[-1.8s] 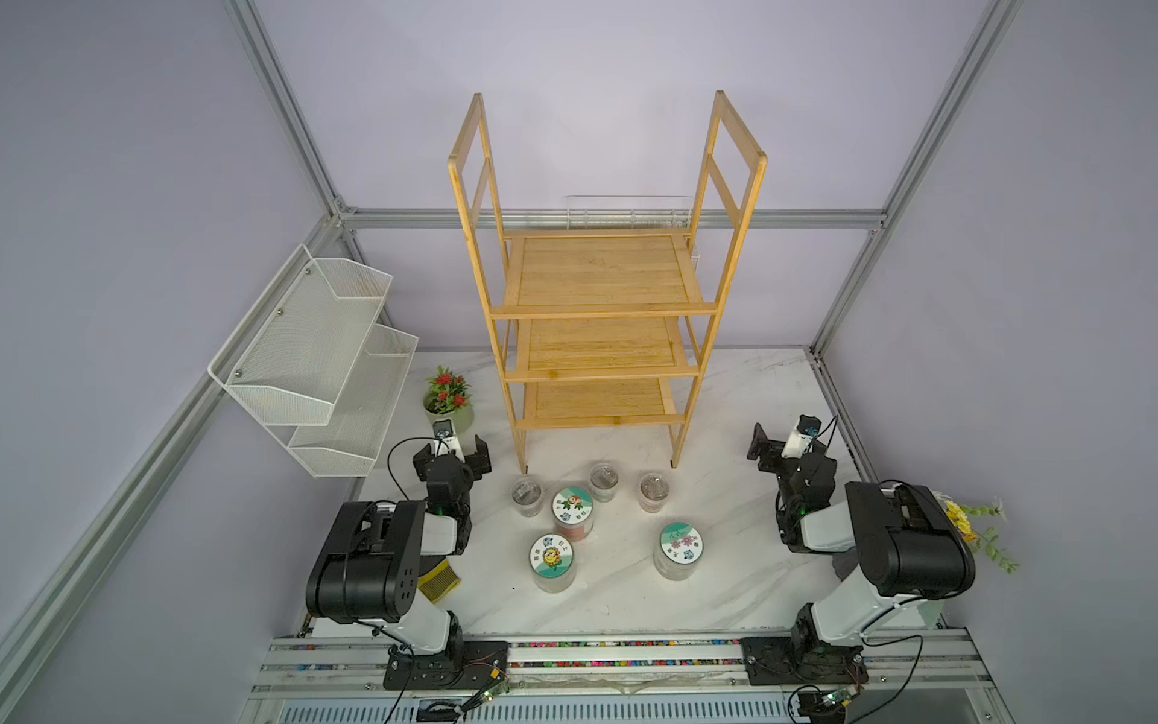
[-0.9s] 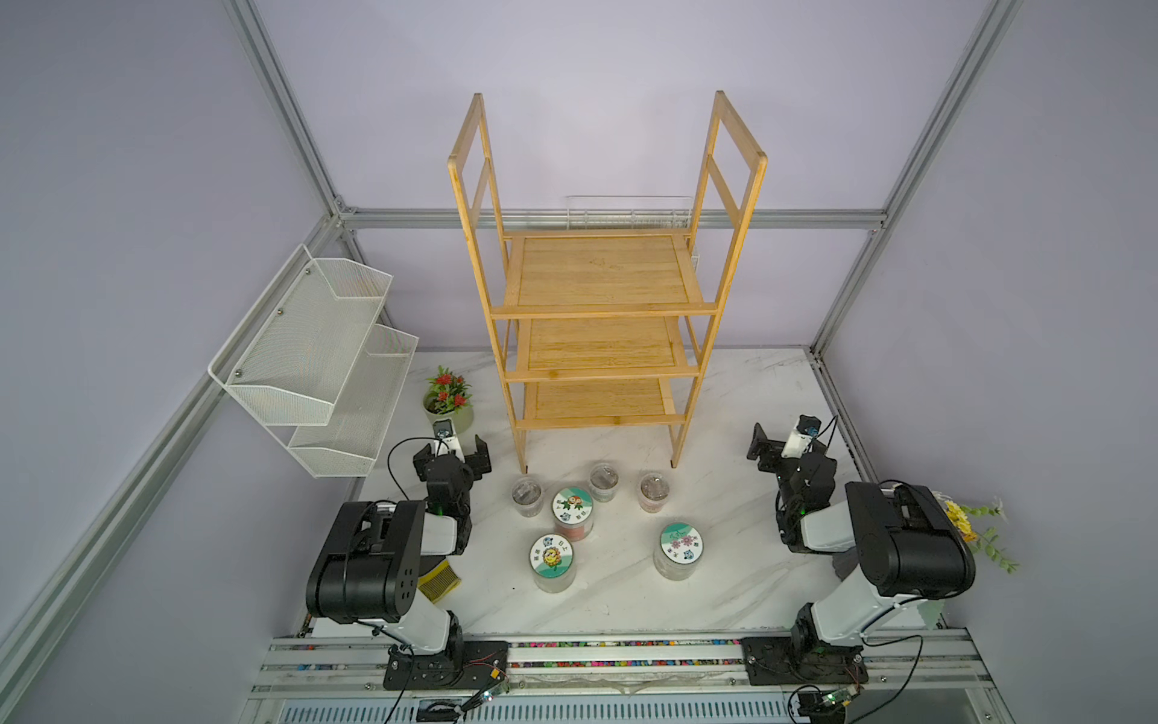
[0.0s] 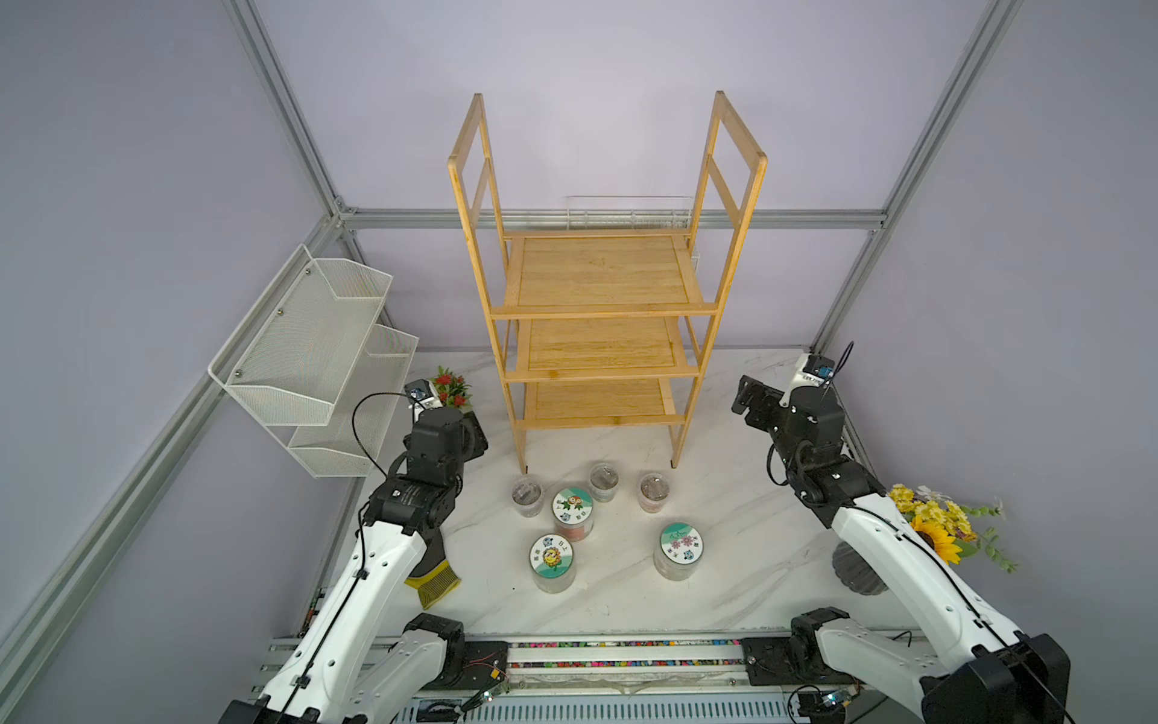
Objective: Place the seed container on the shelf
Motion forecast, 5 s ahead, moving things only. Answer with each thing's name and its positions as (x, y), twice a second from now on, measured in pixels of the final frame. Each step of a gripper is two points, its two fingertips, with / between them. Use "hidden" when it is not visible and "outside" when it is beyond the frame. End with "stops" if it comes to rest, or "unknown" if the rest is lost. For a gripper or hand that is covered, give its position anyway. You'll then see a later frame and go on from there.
seed jar with sunflower label: (552, 561) (552, 561) (552, 561) (552, 561) (552, 561) (552, 561) (552, 561) (552, 561) (554, 563) (560, 553) (566, 532)
left gripper: (418, 424)/(472, 413) (456, 474)/(499, 485) (499, 516)/(547, 524) (533, 550)/(587, 555) (531, 555)/(589, 562) (528, 558)/(588, 565) (525, 561)/(586, 570) (526, 561)/(585, 570) (528, 561)/(583, 570) (534, 549)/(586, 562) (542, 523)/(588, 544)
right gripper: (744, 376)/(796, 386) (717, 429)/(762, 433) (718, 443)/(762, 444) (718, 454)/(762, 454) (717, 455)/(761, 455) (717, 456)/(760, 456) (717, 456)/(760, 456) (717, 456)/(760, 456) (715, 458)/(758, 456) (717, 457)/(760, 456) (695, 471)/(737, 460)

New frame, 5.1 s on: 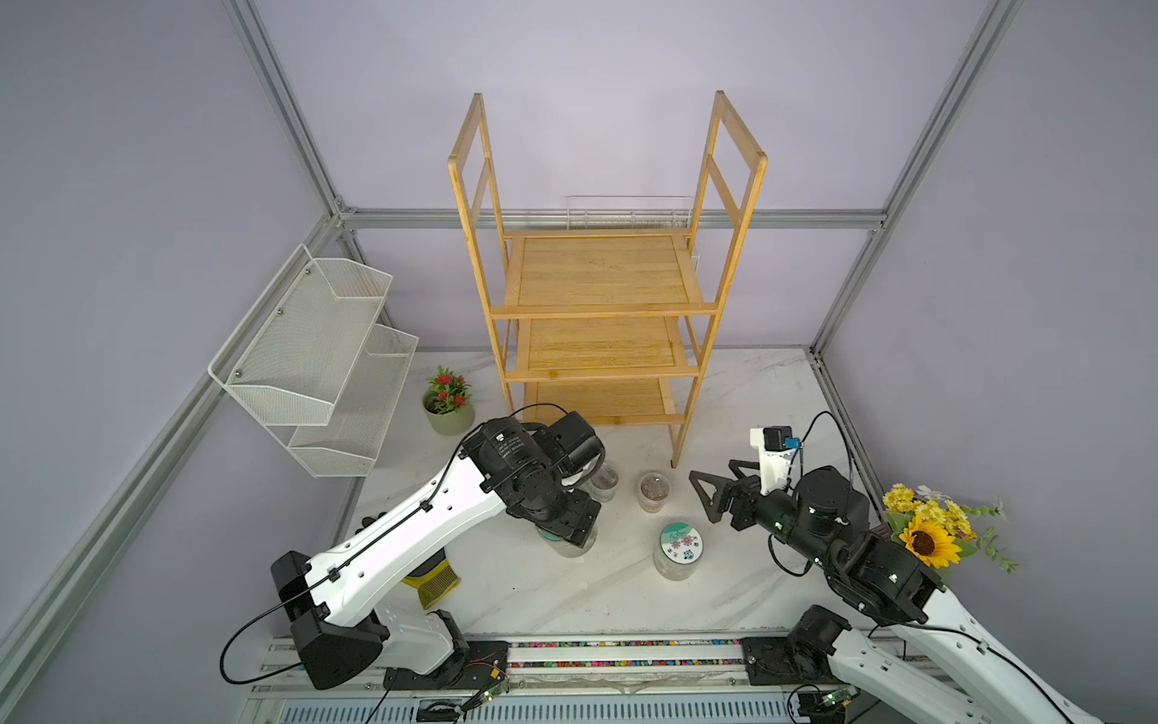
right gripper: (689, 474)/(731, 462) (610, 546)/(653, 505) (585, 557)/(625, 509) (567, 562)/(605, 510) (557, 556)/(595, 506) (550, 547)/(588, 498) (544, 541)/(584, 495) (541, 535)/(582, 492) (538, 530)/(579, 491) stops

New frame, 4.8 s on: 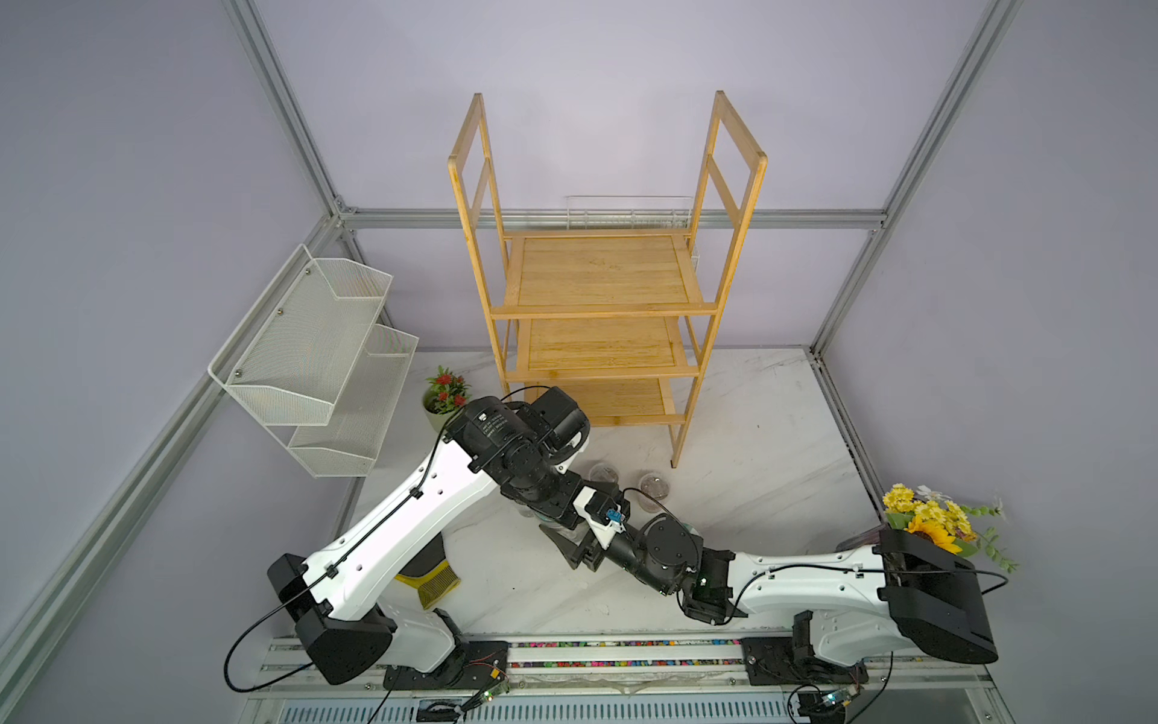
seed jar with sunflower label: (563, 514) (575, 506) (581, 507) (590, 501) (597, 451) (593, 370) (602, 272) (620, 244) (639, 233) (645, 238) (651, 243)
left gripper: (539, 500)/(579, 527) (553, 487)/(591, 519) (566, 471)/(584, 514) (551, 453)/(550, 504) (522, 449)/(515, 501) (509, 451)/(502, 505) (510, 455)/(504, 508) (516, 453)/(510, 505) (523, 449)/(518, 500) stops
right gripper: (539, 525)/(581, 494) (553, 519)/(594, 487) (558, 520)/(601, 489) (567, 514)/(612, 484) (570, 463)/(624, 441) (559, 380)/(624, 364) (569, 274)/(633, 269) (589, 243)/(650, 243) (612, 232)/(668, 233) (618, 236)/(674, 238) (625, 240)/(680, 243)

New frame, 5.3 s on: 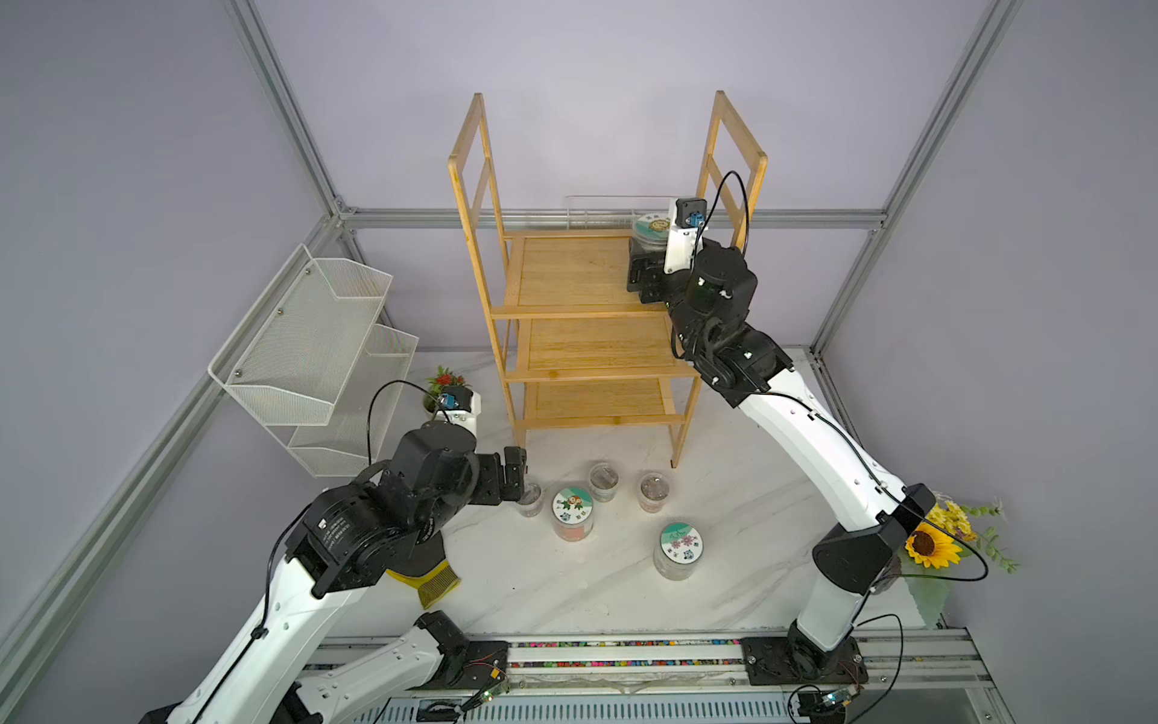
right gripper: (630, 243)/(684, 246) (630, 243)/(684, 246) (630, 243)/(684, 246) (629, 243)/(684, 246) (627, 243)/(682, 246) (624, 244)/(680, 247) (624, 247)/(683, 250) (626, 252)/(687, 254) (627, 257)/(690, 259) (625, 263)/(690, 264) (614, 275)/(680, 273)

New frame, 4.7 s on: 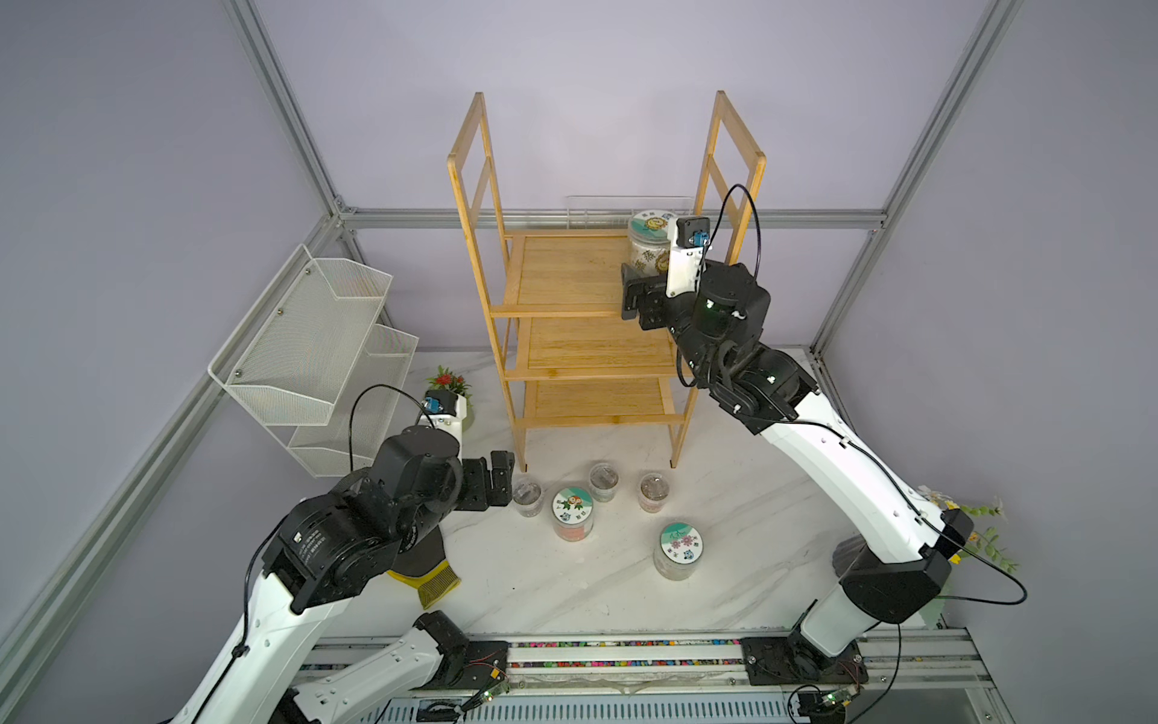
left gripper: (512, 453)/(507, 505) (508, 451)/(503, 505) (505, 451)/(499, 505) (508, 449)/(501, 503) (524, 465)/(518, 517) (554, 482)/(546, 528) (574, 497)/(571, 540) (566, 507)/(588, 539) (555, 514)/(601, 535) (550, 513)/(603, 530) (546, 512)/(603, 525)
right gripper: (622, 266)/(688, 266) (608, 281)/(675, 277) (612, 317)/(680, 313) (613, 420)/(678, 402) (610, 498)/(663, 473) (642, 504)/(695, 484) (667, 504)/(718, 493) (677, 505)/(726, 497) stops

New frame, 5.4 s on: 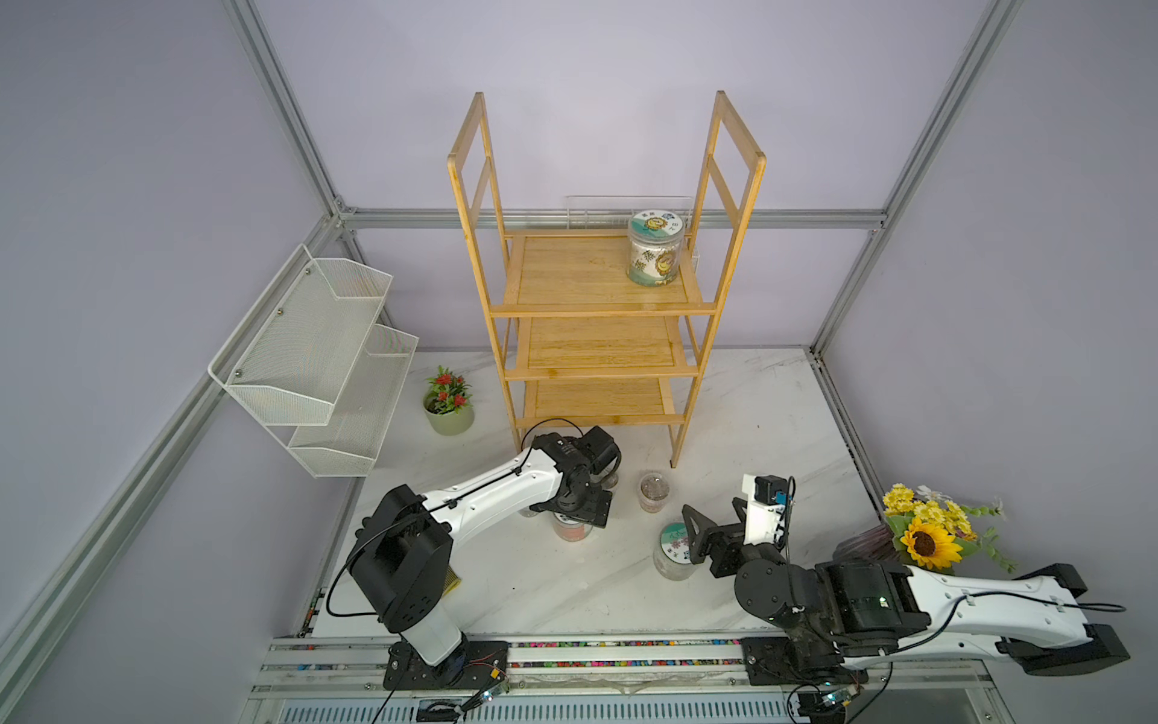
left gripper: (546, 512)/(603, 523) (548, 511)/(600, 521) (548, 510)/(599, 521) (553, 500)/(600, 514) (555, 487)/(598, 509) (555, 485)/(591, 515) (557, 488)/(590, 521) (560, 490)/(592, 522) stops
right gripper: (684, 507)/(735, 498) (684, 507)/(735, 498) (681, 508)/(731, 498) (664, 515)/(714, 499) (634, 537)/(681, 506) (606, 559)/(647, 514) (594, 562)/(632, 511) (588, 553)/(626, 503) (581, 546)/(620, 496) (574, 538)/(613, 489) (566, 530)/(605, 482)

